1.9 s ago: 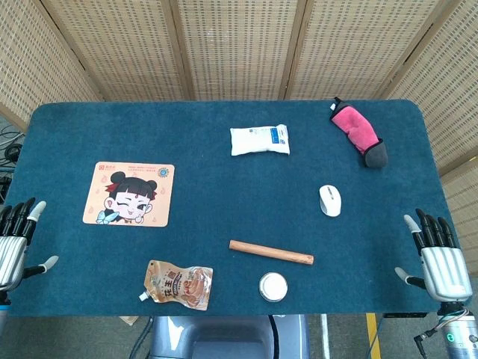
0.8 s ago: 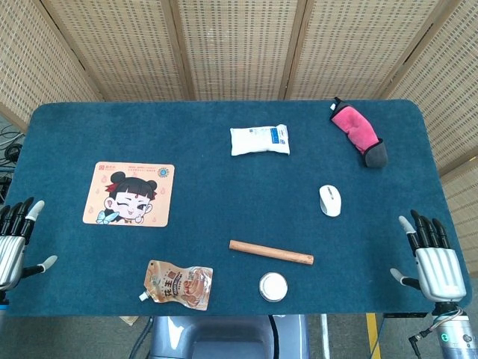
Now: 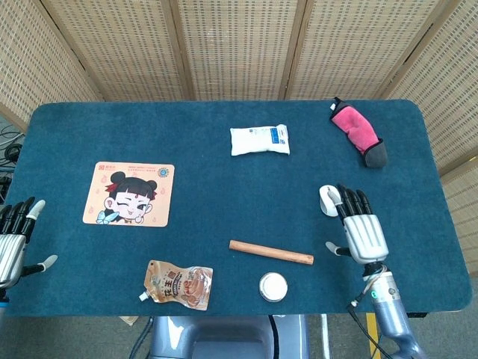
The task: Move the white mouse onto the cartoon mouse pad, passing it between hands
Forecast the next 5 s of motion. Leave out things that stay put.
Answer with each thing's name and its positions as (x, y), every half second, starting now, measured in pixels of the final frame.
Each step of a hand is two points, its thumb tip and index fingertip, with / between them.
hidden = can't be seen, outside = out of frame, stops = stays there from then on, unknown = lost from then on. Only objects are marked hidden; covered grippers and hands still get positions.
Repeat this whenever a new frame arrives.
white computer mouse: (330, 200) (330, 200) (330, 200) (330, 200) (330, 200) (331, 200) (335, 197) (340, 195) stops
left robot hand: (56, 257)/(43, 201) (58, 255)/(46, 200) (61, 255)/(52, 200) (63, 256)/(55, 201) (66, 257)/(59, 203) (69, 258)/(63, 204) (69, 259)/(64, 205) (70, 260)/(66, 205) (71, 260)/(67, 206) (73, 261)/(70, 207) (75, 263)/(74, 209)
right robot hand: (327, 243)/(329, 191) (309, 221)/(314, 172) (319, 215)/(326, 168) (317, 211)/(325, 166) (317, 209)/(327, 164) (322, 208)/(332, 165) (330, 207)/(341, 164) (339, 206)/(350, 163) (342, 205)/(350, 169) (343, 206)/(349, 175) (344, 207)/(349, 178)

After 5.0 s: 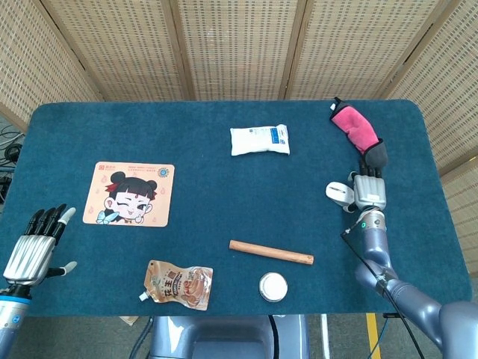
white computer mouse: (341, 194) (341, 194) (341, 195) (341, 194) (325, 191) (287, 191) (252, 197) (238, 202) (232, 204) stops
right robot hand: (344, 207)/(349, 178) (342, 208)/(348, 181) (341, 208)/(346, 182) (341, 206)/(346, 180) (326, 205)/(330, 177) (290, 204)/(290, 176) (256, 211)/(252, 181) (242, 215)/(236, 185) (237, 217)/(229, 183) (252, 215)/(243, 168) (301, 216)/(298, 167)

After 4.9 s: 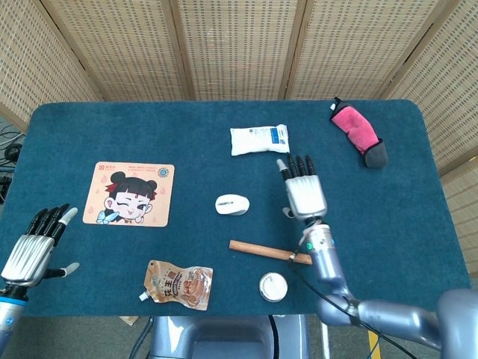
left robot hand: (78, 264)/(76, 209) (83, 263)/(81, 209) (97, 253)/(95, 198) (114, 240)/(113, 185) (143, 220)/(147, 168) (190, 219)/(197, 171) (214, 218)/(220, 176) (221, 218)/(226, 180) (228, 220)/(234, 182) (229, 219)/(235, 182) (230, 220)/(236, 186)
right robot hand: (284, 209)/(279, 161) (349, 233)/(352, 183) (369, 243)/(377, 193) (386, 251)/(400, 200) (391, 249)/(411, 197) (396, 248)/(418, 195) (399, 247)/(423, 194) stops

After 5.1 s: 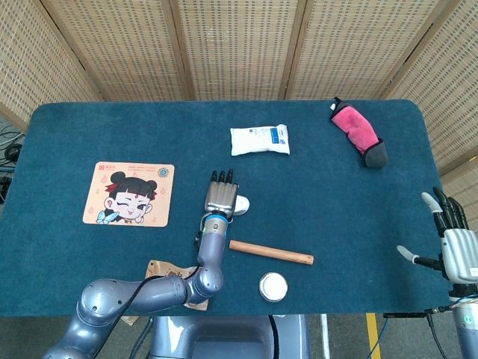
white computer mouse: (232, 204) (231, 205) (228, 195) (197, 182) (157, 185) (136, 195) (125, 198) (127, 193) stops
left robot hand: (231, 221)/(237, 187) (229, 219)/(235, 189) (225, 209)/(233, 179) (190, 197)/(204, 166) (149, 199)/(165, 171) (130, 208)/(148, 182) (121, 210)/(140, 188) (124, 205)/(148, 179) (119, 196)/(146, 153) (123, 204)/(130, 156) (113, 213)/(111, 162)
right robot hand: (398, 247)/(423, 194) (400, 247)/(426, 193) (401, 246)/(429, 193) (403, 246)/(430, 193) (396, 247)/(420, 195) (393, 247)/(415, 196) (390, 247)/(412, 196) (389, 247)/(410, 196) (387, 247)/(408, 196) (384, 250)/(404, 199) (382, 251)/(401, 200)

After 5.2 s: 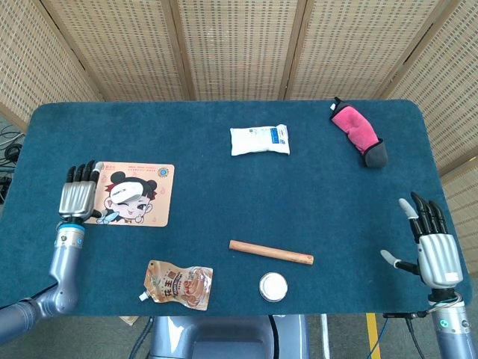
white computer mouse: (126, 192) (126, 192) (126, 192) (126, 191) (126, 187) (127, 184) (127, 181) (128, 180) (130, 178) (132, 177) (135, 177)
left robot hand: (105, 215)/(102, 163) (113, 210)/(113, 159) (120, 208)/(122, 159) (120, 205)/(124, 158) (118, 201)/(121, 154) (115, 195)/(117, 149) (115, 190)/(116, 144) (116, 188)/(116, 142) (119, 185)/(119, 139) (121, 184)/(122, 139) (124, 183)/(125, 139)

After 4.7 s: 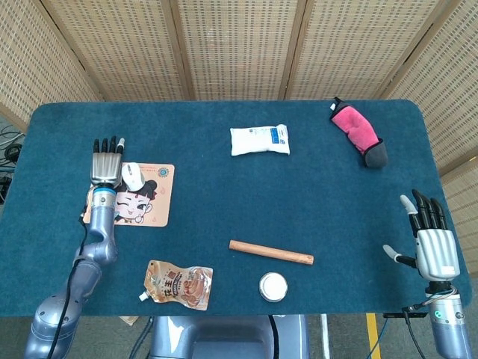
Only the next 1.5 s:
left robot hand: (122, 184)/(122, 139) (125, 182)/(127, 138) (128, 163)/(127, 123) (137, 188)/(127, 139)

